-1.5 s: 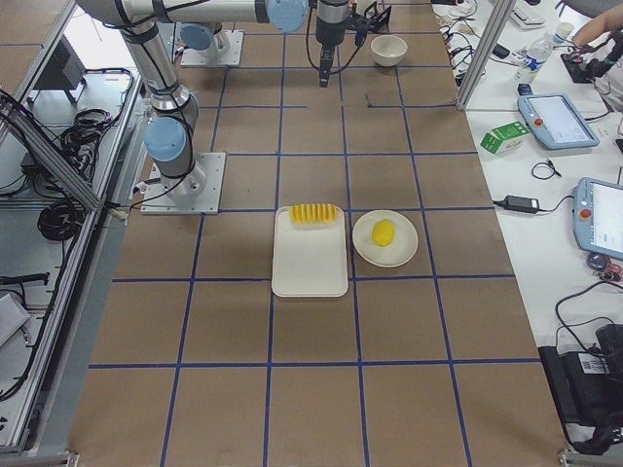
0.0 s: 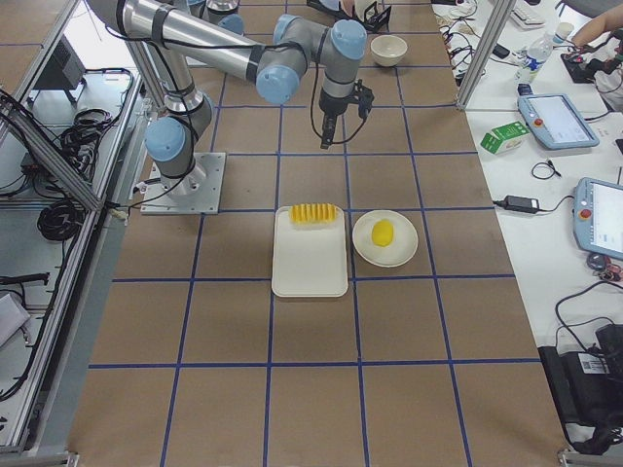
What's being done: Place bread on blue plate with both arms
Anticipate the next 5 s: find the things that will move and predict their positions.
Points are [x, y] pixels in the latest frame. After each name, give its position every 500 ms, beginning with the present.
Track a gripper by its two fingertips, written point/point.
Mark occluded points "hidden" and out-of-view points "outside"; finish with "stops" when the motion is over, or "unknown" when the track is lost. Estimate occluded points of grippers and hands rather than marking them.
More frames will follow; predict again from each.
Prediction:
ridged yellow bread: [313, 213] [313, 213] [313, 213] [313, 213] [315, 211] [322, 199] [329, 188] [337, 161] [346, 117] [347, 103] [349, 89]
blue plate: [330, 2] [330, 2] [330, 2] [330, 2] [330, 2] hidden hidden hidden hidden hidden [348, 96]
left gripper: [324, 149]/[325, 144] [321, 191]/[322, 186] [322, 206]/[323, 199] [322, 217]/[323, 209] [323, 224]/[324, 215] [331, 209]/[332, 200] [339, 194]/[340, 185] [347, 165]/[348, 157] [355, 120]/[356, 113] [356, 105]/[356, 99] [356, 90]/[356, 85]

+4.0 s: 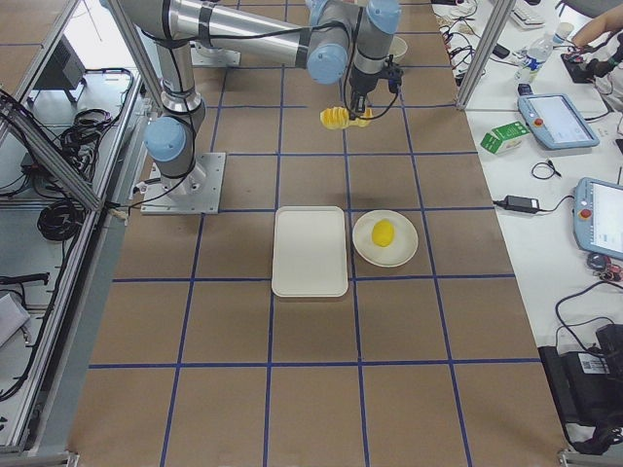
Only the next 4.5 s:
ridged yellow bread: [346, 118] [347, 104] [349, 89] [350, 84] [350, 87] [350, 90] [350, 96] [349, 101] stops
left gripper: [355, 121]/[356, 114] [356, 106]/[356, 100] [356, 91]/[356, 85] [356, 86]/[356, 80] [356, 89]/[356, 84] [357, 91]/[357, 86] [357, 91]/[357, 86] [358, 91]/[358, 87] [348, 91]/[349, 86] [340, 87]/[341, 82]

